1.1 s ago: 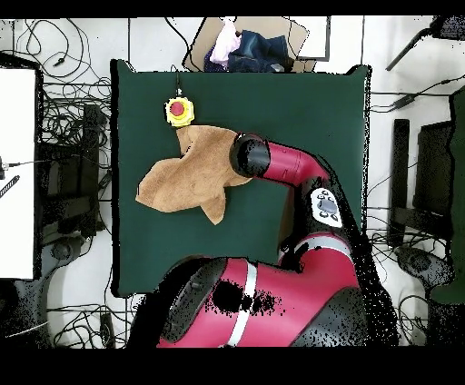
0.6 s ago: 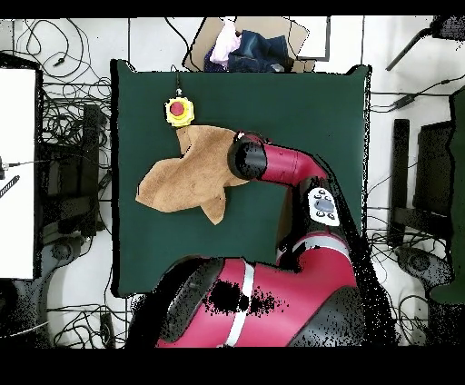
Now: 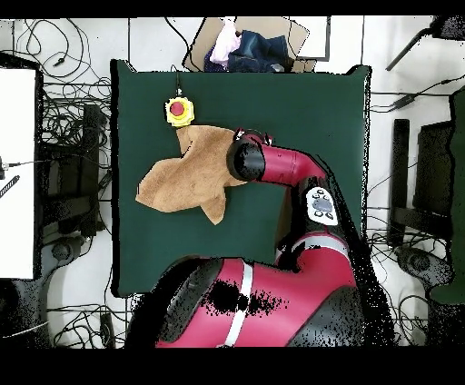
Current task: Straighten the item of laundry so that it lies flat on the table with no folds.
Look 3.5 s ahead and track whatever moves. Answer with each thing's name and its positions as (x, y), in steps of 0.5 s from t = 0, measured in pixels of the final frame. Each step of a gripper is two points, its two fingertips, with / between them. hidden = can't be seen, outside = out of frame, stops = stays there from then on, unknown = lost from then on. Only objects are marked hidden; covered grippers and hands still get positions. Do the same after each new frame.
gripper: (249, 131)/(261, 134) (250, 131)/(262, 134) (250, 134)/(262, 137) (248, 143)/(260, 146) (250, 146)/(262, 149) (259, 146)/(271, 150) stops

